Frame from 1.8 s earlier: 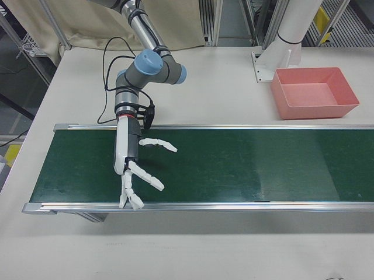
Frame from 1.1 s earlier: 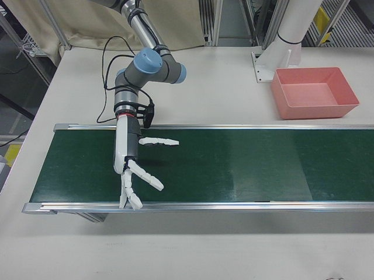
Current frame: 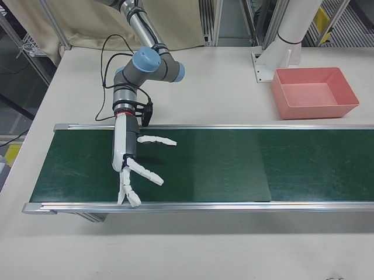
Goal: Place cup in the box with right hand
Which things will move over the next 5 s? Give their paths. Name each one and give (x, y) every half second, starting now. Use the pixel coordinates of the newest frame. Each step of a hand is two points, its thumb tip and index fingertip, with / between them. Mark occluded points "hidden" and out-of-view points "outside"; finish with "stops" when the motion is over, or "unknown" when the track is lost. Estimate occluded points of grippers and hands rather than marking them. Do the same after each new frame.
blue plastic cup: hidden hidden hidden hidden hidden hidden hidden hidden hidden (366, 164) (347, 164)
white robot hand: (176, 144)/(162, 183) (176, 146)/(162, 183) (175, 147)/(162, 183) (175, 140)/(162, 183) (174, 134)/(162, 182) (174, 135)/(161, 182) (173, 139)/(160, 183) (173, 143)/(160, 184) (173, 146)/(161, 183) (173, 148)/(161, 183) (173, 142)/(161, 184)

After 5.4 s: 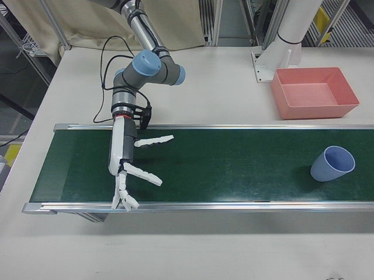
blue plastic cup: (333, 164) (315, 164) (297, 163) (279, 163) (260, 163) (240, 163) (221, 163) (202, 164) (183, 164) (167, 163) (156, 159)
white robot hand: (173, 136)/(161, 184) (174, 138)/(162, 186) (174, 140)/(163, 188) (174, 140)/(163, 189) (174, 140)/(162, 190) (173, 139)/(161, 191) (173, 140)/(160, 190) (173, 140)/(161, 189) (173, 143)/(161, 189) (172, 143)/(158, 187) (167, 142)/(151, 184)

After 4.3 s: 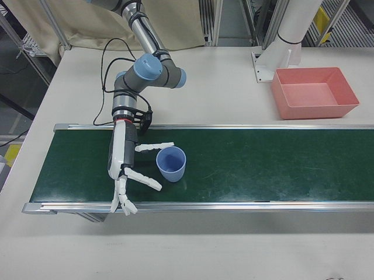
blue plastic cup: (171, 164) (160, 160) (148, 157) (147, 148) (220, 95) (298, 46) (307, 54) (315, 62) (320, 68) (317, 72) (314, 76)
white robot hand: (174, 144)/(161, 188) (168, 142)/(154, 185) (163, 140)/(146, 182) (167, 132)/(150, 172) (233, 73)/(232, 115) (302, 30)/(316, 64) (311, 37)/(320, 71) (319, 45)/(324, 79) (326, 51)/(328, 84) (326, 51)/(332, 83) (326, 52)/(336, 83)

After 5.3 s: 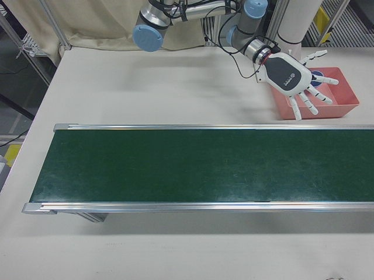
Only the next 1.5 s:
blue plastic cup: (312, 79) (321, 86) (330, 93) (337, 99)
white robot hand: (327, 52)/(338, 82) (280, 64)/(289, 101) (234, 75)/(240, 119) (193, 86)/(196, 135)

